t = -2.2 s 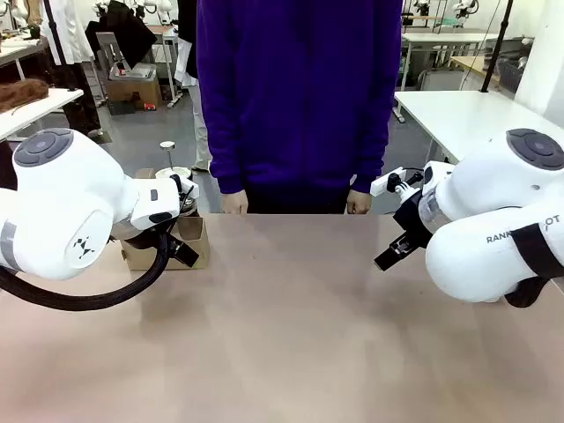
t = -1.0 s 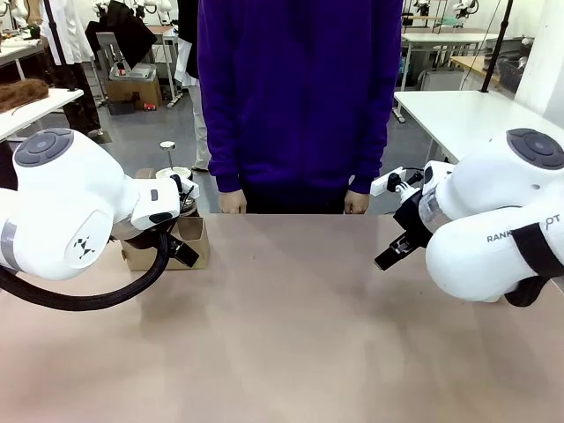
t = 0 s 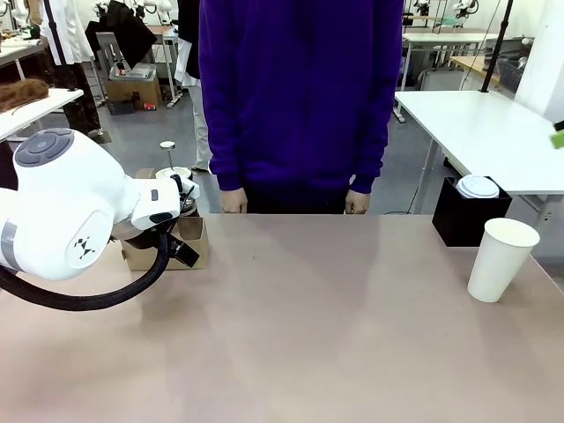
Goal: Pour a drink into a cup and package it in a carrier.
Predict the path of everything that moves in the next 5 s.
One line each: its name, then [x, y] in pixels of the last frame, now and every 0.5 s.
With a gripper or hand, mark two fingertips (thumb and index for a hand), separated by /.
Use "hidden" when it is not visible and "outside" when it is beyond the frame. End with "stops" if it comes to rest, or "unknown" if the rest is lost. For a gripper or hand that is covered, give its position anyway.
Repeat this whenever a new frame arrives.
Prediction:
white paper cup: [501, 260] [501, 260] [501, 260] [501, 260] [501, 260] [500, 259] [497, 258] [493, 260] [490, 261] stops
glass French press: [180, 193] [180, 193] [181, 194] [182, 194] [182, 194] [182, 194] [182, 195] [182, 196] [182, 197] [181, 196] [174, 171]
hand on the left: [244, 212]/[238, 219] [221, 193]/[216, 201] [198, 174]/[195, 183] [179, 159]/[177, 168] [179, 159]/[178, 169] [179, 161]/[178, 170] [181, 163]/[179, 172] [180, 165]/[178, 175] [178, 167]/[177, 176] [176, 167]/[176, 177] [173, 143]/[169, 153]
hand on the right: [348, 211]/[355, 219] [285, 190]/[285, 195] [222, 168]/[215, 171] [170, 151]/[158, 153] [166, 153]/[148, 158] [163, 157]/[142, 163] [165, 164]/[144, 168] [171, 170]/[152, 173] [173, 172]/[153, 174] [172, 172]/[152, 173] [165, 141]/[144, 142]
robot's right gripper: [556, 130]/[551, 140] outside outside outside [549, 230]/[559, 255] [528, 239]/[534, 262] [506, 242]/[514, 265] [491, 247]/[500, 270] [476, 250]/[488, 273] [466, 253]/[477, 273] [466, 253]/[476, 272]

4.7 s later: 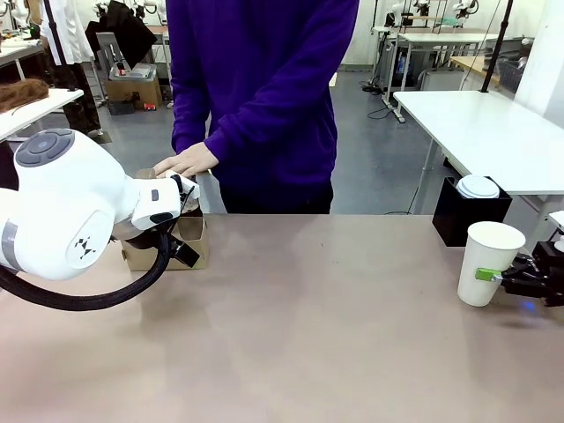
white paper cup: [488, 263] [488, 262] [461, 214] [406, 195] [366, 186] [354, 193] [352, 197] stops
glass French press: [181, 195] [169, 155] [145, 136] [159, 129] [195, 124] [259, 130] [299, 143] [312, 149] [320, 153] stops
hand on the left: [175, 167]/[175, 177] [172, 126]/[165, 137] [157, 106]/[152, 117] [167, 98]/[159, 109] [192, 92]/[186, 104] [244, 98]/[242, 113] [288, 114]/[284, 126] [312, 121]/[306, 132] [329, 125]/[322, 134] [335, 123]/[328, 133] [338, 120]/[331, 131]
hand on the right: [171, 171]/[152, 172] [160, 122]/[139, 123] [134, 95]/[112, 95] [148, 85]/[127, 84] [189, 79]/[170, 76] [253, 81]/[252, 82] [288, 91]/[308, 102] [310, 101]/[336, 119] [324, 107]/[355, 131] [327, 108]/[359, 134] [330, 108]/[361, 136]
robot's right gripper: [466, 253]/[476, 273] [466, 252]/[476, 271] [445, 207]/[446, 222] [379, 179]/[372, 189] [354, 180]/[346, 188] [344, 190]/[335, 197] stops

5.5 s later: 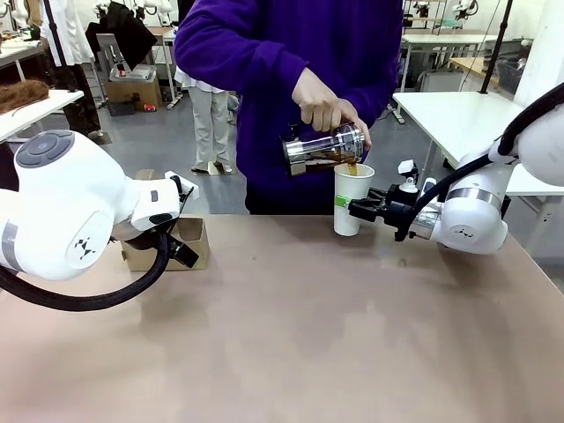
glass French press: [323, 148] [319, 151] [315, 154] [288, 162] [247, 173] [170, 197] [161, 198] stops
hand on the left: [342, 117]/[335, 129] [334, 121]/[326, 132] [326, 124]/[317, 135] [288, 128]/[281, 142] [240, 132]/[233, 152] [176, 165]/[168, 176] [167, 165]/[167, 176] [215, 211]/[209, 219] [244, 210]/[238, 219] [280, 191]/[282, 202] [334, 183]/[333, 233]
hand on the right: [333, 108]/[363, 137] [327, 108]/[356, 135] [322, 108]/[349, 133] [286, 111]/[298, 132] [241, 118]/[234, 133] [166, 160]/[144, 162] [171, 161]/[146, 154] [337, 173]/[342, 183] [455, 158]/[480, 156] [468, 172]/[486, 181] [395, 87]/[414, 123]

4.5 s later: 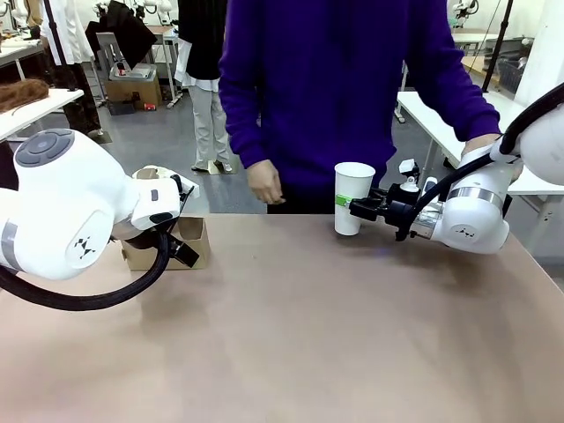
white paper cup: [352, 197] [352, 197] [351, 198] [351, 200] [351, 200] [351, 199] [351, 199] [351, 199] [354, 194] [362, 183] [386, 148]
glass French press: [161, 198] [161, 198] [161, 198] [161, 198] [161, 198] [161, 198] [161, 198] [161, 198] [163, 196] [203, 185] [298, 160]
white plastic lid: hidden [407, 106] [355, 168] [357, 173] [357, 171] [357, 170] [357, 171] [357, 171] [360, 165] [368, 153] [392, 113]
hand on the left: [280, 191]/[282, 202] [334, 183]/[333, 233] [337, 179]/[341, 230] [338, 180]/[346, 225] [338, 186]/[346, 226] [322, 190]/[328, 223] [239, 185]/[236, 203] [163, 171]/[151, 173] [171, 169]/[159, 171] [207, 155]/[197, 163] [288, 133]/[284, 147]
hand on the right: [468, 172]/[486, 181] [395, 87]/[414, 123] [330, 160]/[343, 176] [335, 170]/[344, 182] [335, 168]/[346, 181] [335, 167]/[348, 181] outside outside outside outside outside
robot's right gripper: [344, 191]/[335, 198] [344, 191]/[335, 198] [344, 191]/[335, 199] [345, 192]/[336, 200] [345, 193]/[336, 201] [344, 192]/[335, 199] [344, 192]/[335, 199] [344, 192]/[335, 199] [344, 192]/[335, 200] [362, 163]/[354, 171] [368, 157]/[360, 166]

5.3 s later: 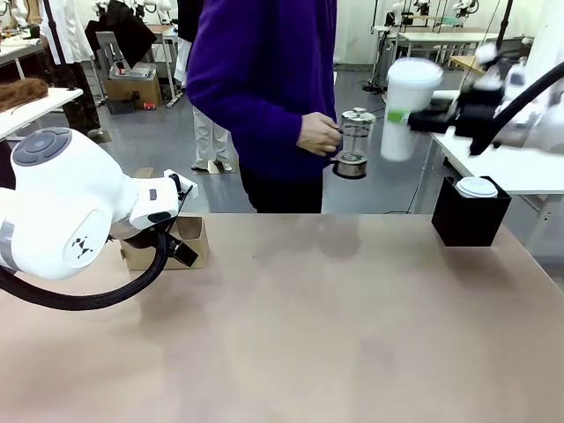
white paper cup: [407, 112] [419, 62] [416, 52] stops
glass French press: [353, 145] [394, 120] [429, 93] [456, 82] [478, 88] [496, 94] [500, 99] stops
white plastic lid: [415, 71] [431, 12] [428, 1] stops
hand on the left: [339, 128]/[339, 138] [384, 105]/[385, 115] [419, 79]/[420, 88] [450, 71]/[450, 80] [474, 79]/[474, 87] [493, 85]/[493, 94] [496, 89]/[494, 98] [496, 90]/[494, 99] [448, 111]/[451, 117] [373, 120]/[373, 127] [333, 119]/[331, 127]
robot's left gripper: [193, 264]/[164, 244] [193, 264]/[164, 244] [193, 264]/[164, 244] [193, 264]/[164, 244] [193, 259]/[163, 240] [173, 206]/[135, 194] [165, 172]/[122, 166] [176, 179]/[134, 177] [160, 184]/[147, 183] [159, 187]/[150, 186] [157, 187]/[156, 187]
robot's right gripper: [394, 106]/[387, 115] [401, 43]/[397, 49] stops

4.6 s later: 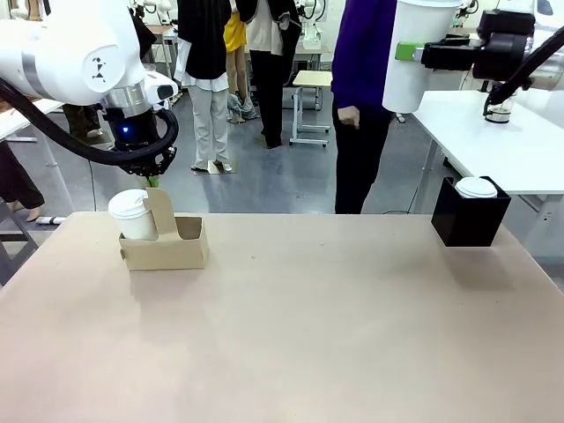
white paper cup: [418, 51] [418, 51] [418, 51] [418, 51] [418, 51] [418, 51] [418, 51] [418, 51] [411, 62] [374, 110] [351, 142]
white plastic lid: [429, 0] [429, 0] [429, 0] [429, 0] [429, 0] [429, 0] [429, 0] [429, 0] [424, 8] [384, 62] [358, 99]
cardboard cup carrier: [164, 232] [164, 231] [175, 221] [229, 235] [273, 265] [283, 276] [286, 281] stops
white lidded paper cup: [137, 224] [137, 223] [148, 212] [201, 224] [245, 253] [256, 263] [259, 268] stops
hand on the left: [357, 121]/[357, 129] [327, 119]/[324, 127] [284, 122]/[282, 130] [268, 121]/[265, 128] outside outside outside [241, 172]/[238, 181] [258, 188]/[258, 196] [249, 204]/[245, 213] [237, 215]/[231, 224]
hand on the right: outside [384, 121]/[387, 126] [353, 125]/[354, 130] [344, 129]/[344, 134] [344, 142]/[343, 149] [342, 150]/[341, 157] [339, 156]/[339, 164] [346, 167]/[345, 176] [360, 189]/[355, 199] [355, 190]/[350, 199] [352, 195]/[347, 203]
robot's left gripper: [158, 187]/[153, 187] [157, 187]/[156, 187] [162, 176]/[161, 176] [228, 180]/[227, 180] [276, 213]/[275, 213] [290, 232]/[289, 232] [292, 234]/[291, 234] [313, 230]/[270, 230] [292, 179]/[255, 183] [199, 171]/[170, 168] [175, 187]/[160, 173]
robot's right gripper: [399, 44]/[396, 49] [399, 44]/[396, 49] [399, 44]/[396, 49] [400, 43]/[396, 49] [400, 43]/[396, 49] [400, 43]/[396, 49] [400, 43]/[396, 49] [400, 43]/[396, 49] [391, 58]/[391, 64] [353, 105]/[362, 122] [327, 142]/[337, 160]

